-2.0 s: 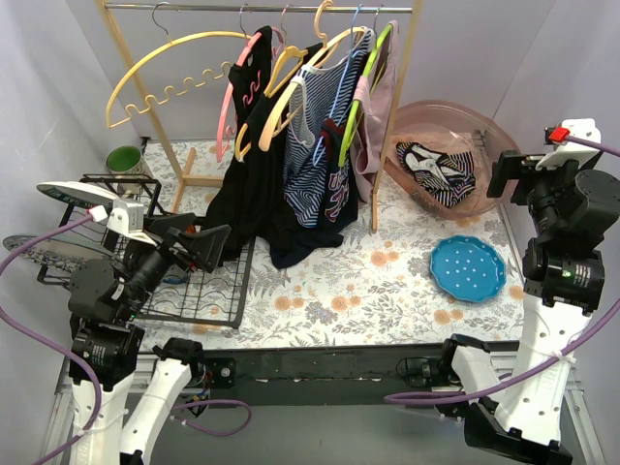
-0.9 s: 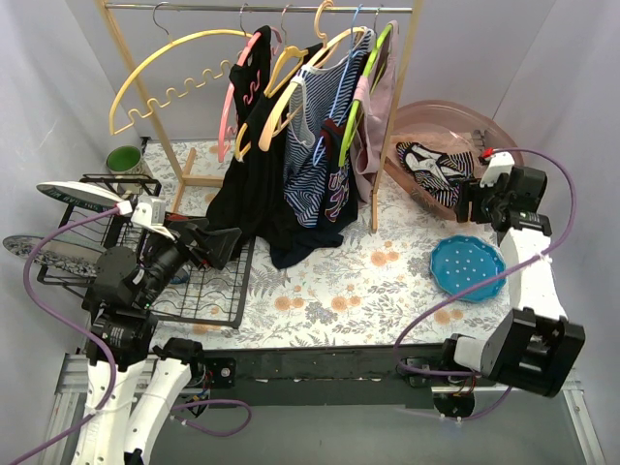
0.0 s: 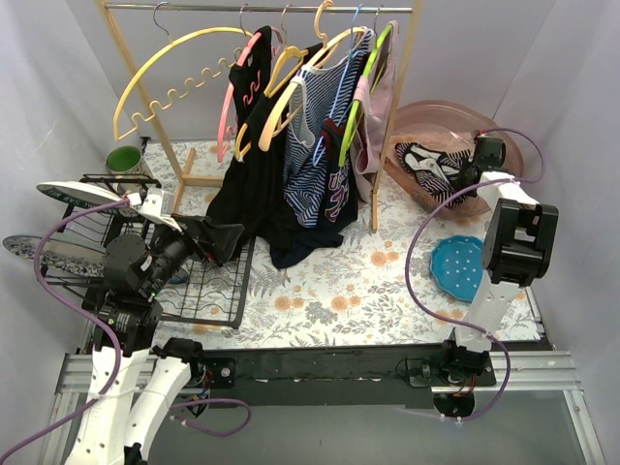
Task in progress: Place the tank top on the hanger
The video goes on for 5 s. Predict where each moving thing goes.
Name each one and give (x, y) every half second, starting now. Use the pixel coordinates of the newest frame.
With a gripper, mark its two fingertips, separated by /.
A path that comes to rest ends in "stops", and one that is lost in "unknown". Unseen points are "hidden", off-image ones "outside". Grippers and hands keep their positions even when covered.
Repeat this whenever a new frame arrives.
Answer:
black and white striped tank top: (438, 173) (461, 186) (439, 158) (354, 289) (372, 311) (372, 311) (371, 310) (385, 294) (384, 293) (384, 294) (385, 282)
robot's left gripper: (210, 217)/(242, 224) (209, 219)/(241, 226) (212, 220)/(242, 229) (234, 225)/(257, 234) (255, 263)/(272, 269) (280, 294)/(299, 300) (279, 299)/(301, 302) (302, 289)/(323, 290) (304, 300)/(332, 298) (305, 313)/(322, 302) (325, 307)/(330, 304)
robot's right gripper: (462, 191)/(462, 191) (479, 166)/(479, 166) (457, 133)/(457, 133) (380, 265)/(380, 265) (394, 266)/(404, 243) (343, 294)/(336, 273) (349, 283)/(349, 283) (413, 232)/(413, 232) (409, 241)/(409, 241) (405, 243)/(405, 243) (404, 246)/(404, 246)

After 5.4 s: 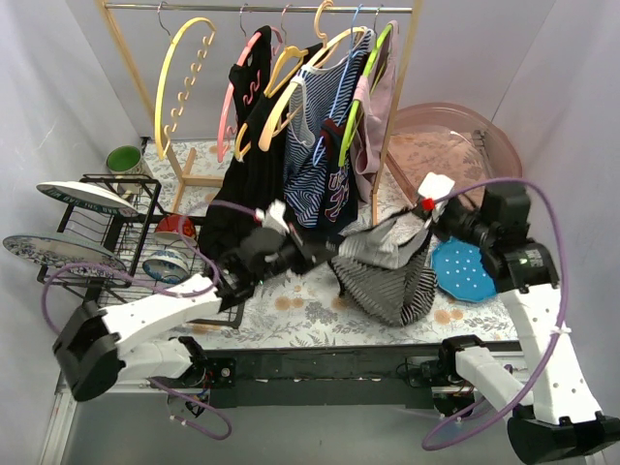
black and white striped tank top: (386, 273) (365, 215) (347, 272) (336, 288) stops
robot's left gripper: (335, 253)/(336, 252) (325, 167)/(326, 167) (324, 288)/(325, 288) (309, 258)/(332, 266) (237, 199)/(274, 211) (216, 128)/(268, 135) (156, 65)/(201, 50) (150, 85)/(177, 70) (170, 91)/(189, 82) (173, 91)/(185, 86) (177, 89)/(181, 87)
robot's right gripper: (412, 210)/(412, 210) (460, 149)/(460, 149) (419, 253)/(419, 253) (417, 257)/(435, 238) (387, 269)/(395, 246) (384, 278)/(389, 255) stops

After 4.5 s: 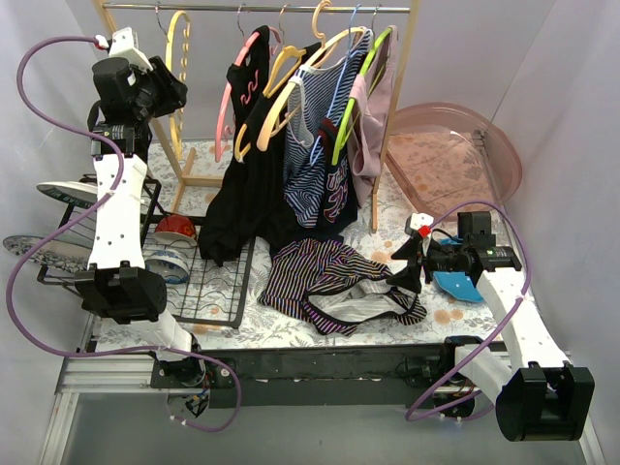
yellow arched hanger with wavy bar: (175, 78) (174, 78) (177, 78) (175, 84) (166, 92) (146, 116) (261, 152) (375, 188) (362, 234) (352, 269) (370, 275)
robot's left gripper: (173, 91)/(185, 86) (177, 89)/(181, 87) (180, 87)/(184, 86) (181, 81)/(185, 80) (171, 115)/(175, 114) (136, 143)/(141, 141) (209, 132)/(212, 134) (344, 197)/(346, 199) (330, 263)/(332, 266) (330, 274)/(332, 277) (328, 276)/(332, 285)
robot's right gripper: (386, 280)/(391, 257) (386, 281)/(391, 258) (387, 281)/(392, 258) (387, 280)/(392, 258) (387, 281)/(392, 258) (391, 278)/(397, 253) (412, 248)/(420, 213) (415, 256)/(424, 213) (405, 248)/(413, 214) (384, 265)/(383, 239) (383, 265)/(383, 262)

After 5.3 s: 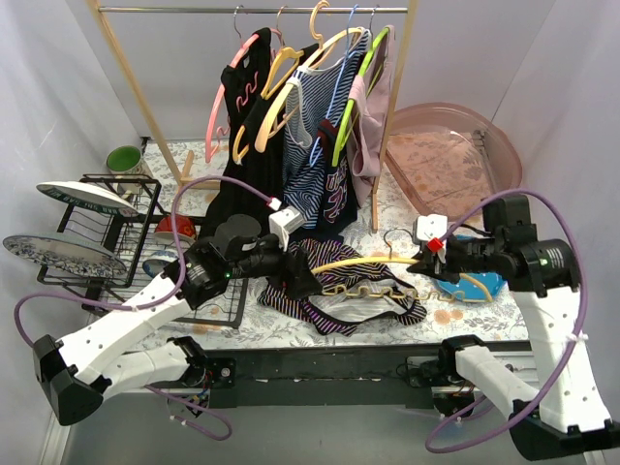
yellow arched hanger with wavy bar: (389, 277) (410, 282) (413, 291) (408, 294) (401, 295) (384, 292) (374, 289) (369, 286) (363, 284) (357, 285) (352, 281)
robot's left gripper: (304, 269)/(323, 286) (289, 301)/(310, 301) (299, 300)/(313, 300) (303, 296)/(306, 296) (312, 295)/(314, 295) (319, 280)/(322, 280) (320, 270)/(323, 271) (305, 263)/(333, 270) (297, 253)/(316, 289) (317, 273)/(327, 305) (315, 288)/(317, 292)
robot's right gripper: (406, 267)/(406, 264) (427, 272)/(427, 269) (427, 281)/(428, 278) (422, 288)/(423, 286) (410, 285)/(410, 282) (394, 283)/(394, 280) (390, 274)/(390, 272) (387, 271)/(387, 269) (382, 271)/(382, 268) (375, 269)/(375, 266) (374, 268)/(373, 253)

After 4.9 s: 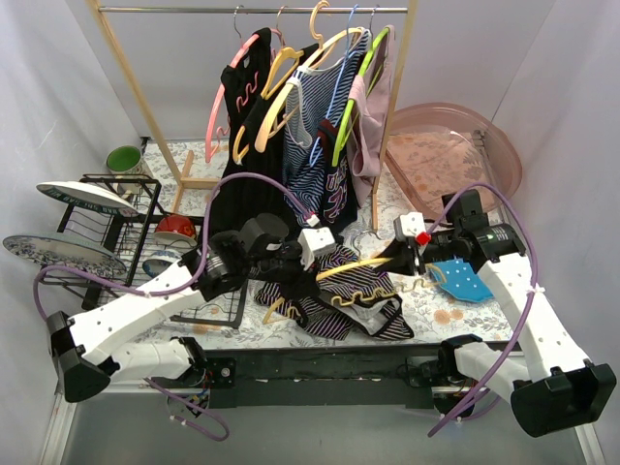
black and white striped tank top: (333, 295) (332, 294) (330, 294) (329, 294) (329, 290) (339, 278) (342, 273) (345, 269) (344, 261) (341, 253) (342, 268)
yellow arched hanger with wavy bar: (355, 282) (334, 269) (333, 253) (331, 247) (328, 238) (340, 250) (338, 251) (332, 247) (332, 236) (337, 224) (345, 252)
robot's left gripper: (319, 288)/(321, 292) (306, 284)/(309, 287) (308, 272)/(312, 274) (307, 270)/(310, 272) (299, 265)/(302, 267) (305, 277)/(307, 280) (300, 272)/(303, 276) (304, 260)/(308, 263) (305, 248)/(308, 251) (300, 245)/(303, 249) (310, 263)/(312, 267)
robot's right gripper: (373, 268)/(372, 261) (395, 254)/(407, 225) (391, 295)/(396, 272) (381, 306)/(387, 284) (394, 281)/(394, 281) (416, 209)/(416, 209) (423, 203)/(423, 203) (425, 194)/(425, 194) (414, 220)/(418, 212) (415, 228)/(429, 191) (373, 260)/(369, 232)

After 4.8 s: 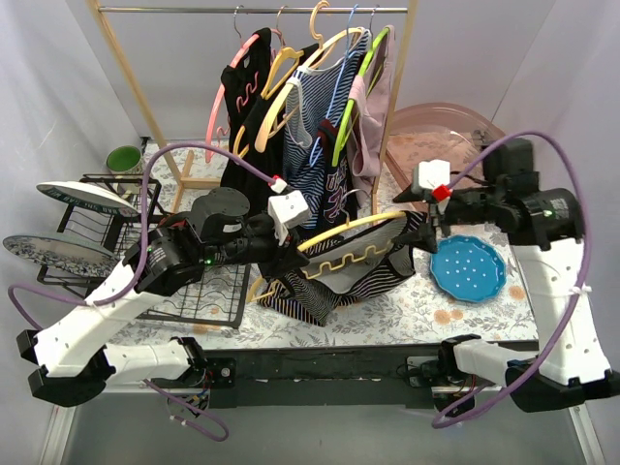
black and white striped tank top: (341, 264) (343, 276) (345, 276) (346, 278) (328, 292) (293, 298) (246, 269) (240, 254) (244, 235) (237, 218) (237, 215)
yellow arched hanger with wavy bar: (341, 244) (351, 264) (358, 264) (356, 270) (317, 281) (262, 284) (199, 252) (187, 226) (198, 195) (190, 170) (187, 164)
robot's left gripper: (308, 257)/(310, 262) (310, 267)/(312, 272) (292, 262)/(304, 300) (313, 282)/(315, 287) (290, 290)/(292, 295) (245, 294)/(249, 297) (183, 265)/(189, 265) (178, 235)/(185, 235) (190, 206)/(196, 206) (185, 190)/(192, 190) (173, 175)/(179, 175)
robot's right gripper: (390, 240)/(391, 203) (366, 251)/(365, 247) (374, 250)/(374, 246) (375, 256)/(374, 253) (372, 270)/(366, 244) (386, 227)/(394, 191) (387, 228)/(397, 197) (389, 227)/(400, 197) (391, 229)/(402, 199) (391, 231)/(401, 200) (392, 235)/(402, 203)

